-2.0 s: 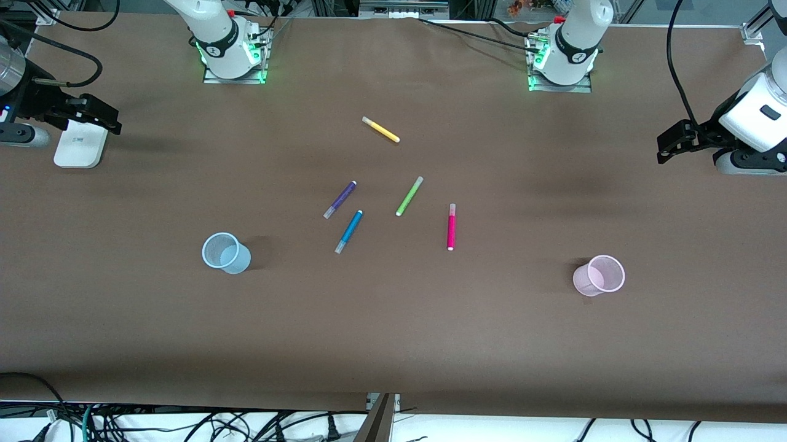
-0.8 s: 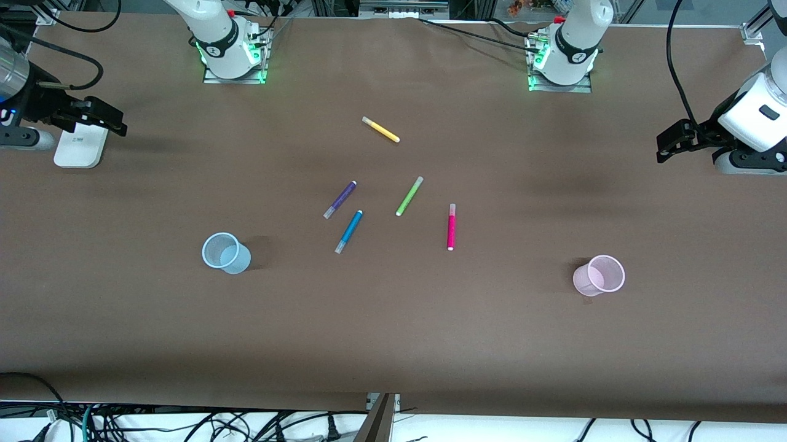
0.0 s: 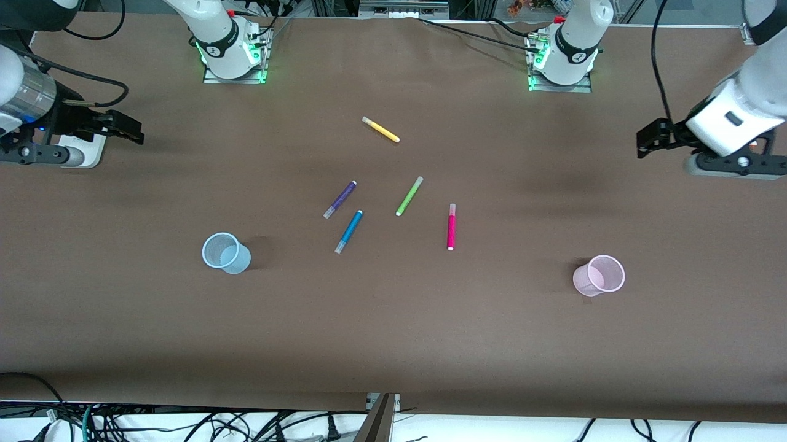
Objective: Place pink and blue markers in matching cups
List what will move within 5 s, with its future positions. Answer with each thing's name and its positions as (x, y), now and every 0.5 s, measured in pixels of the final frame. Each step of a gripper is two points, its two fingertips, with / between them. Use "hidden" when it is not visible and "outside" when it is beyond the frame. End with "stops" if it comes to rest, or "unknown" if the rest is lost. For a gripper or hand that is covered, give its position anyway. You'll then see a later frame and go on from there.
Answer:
pink marker: (451, 227) (451, 227) (451, 227) (451, 227) (451, 227) (451, 227) (451, 227) (451, 227) (457, 227) (487, 231) (542, 239)
robot's left gripper: (640, 155)/(690, 159) (596, 158)/(641, 166) (546, 192)/(586, 200) (493, 210)/(529, 218) (466, 218)/(498, 225) (447, 213)/(478, 219) (433, 208)/(464, 213) (440, 211)/(457, 214) (455, 211)/(461, 212) (486, 211)/(493, 212) (544, 218)/(550, 220)
robot's right gripper: (95, 138)/(140, 140) (148, 160)/(191, 166) (202, 188)/(242, 197) (241, 210)/(277, 221) (292, 222)/(323, 235) (323, 228)/(351, 240) (328, 232)/(356, 243) (333, 231)/(359, 243) (338, 231)/(361, 241) (350, 237)/(355, 240) (335, 236)/(340, 239)

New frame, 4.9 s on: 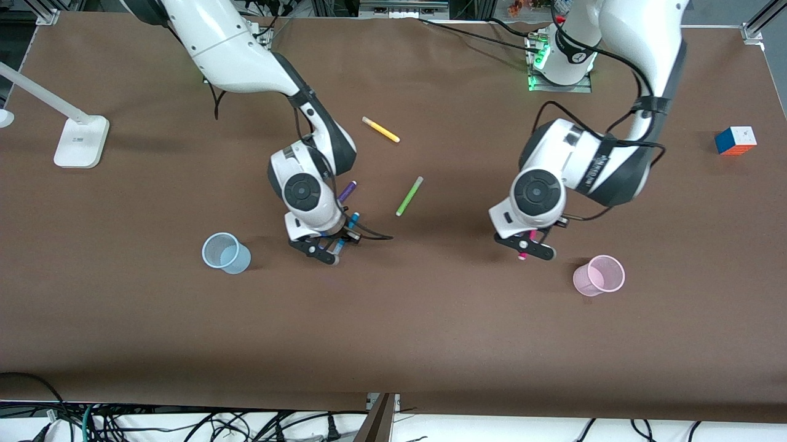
blue marker: (346, 233) (309, 225) (259, 223) (231, 224) (224, 228) (228, 235) (228, 244) (228, 252) stops
pink marker: (531, 238) (599, 246) (644, 267) (637, 270) (616, 271) (609, 277) stops
robot's left gripper: (534, 216)/(540, 218) (609, 226)/(616, 230) (670, 250)/(675, 256) (646, 260)/(649, 267) (643, 255)/(646, 266) (626, 237)/(641, 270) (595, 217)/(630, 236) (596, 221)/(638, 230) (667, 201)/(723, 207) (668, 180)/(722, 183) (660, 170)/(711, 174)
robot's right gripper: (340, 237)/(346, 239) (303, 226)/(309, 229) (254, 225)/(258, 229) (228, 226)/(231, 230) (222, 224)/(222, 228) (222, 223)/(224, 234) (205, 223)/(208, 242) (153, 201)/(174, 212) (100, 146)/(142, 155) (95, 131)/(141, 140) (95, 130)/(141, 139)

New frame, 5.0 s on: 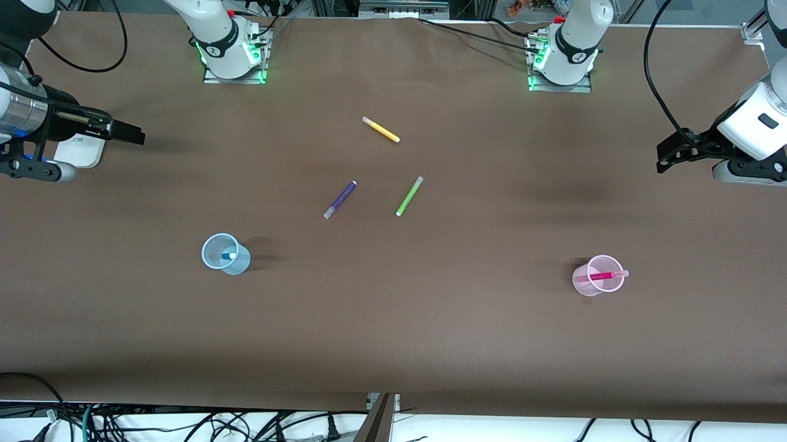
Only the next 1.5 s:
robot's right gripper: (95, 130)/(141, 139) (96, 119)/(140, 126) (90, 112)/(135, 120) (90, 112)/(135, 120)

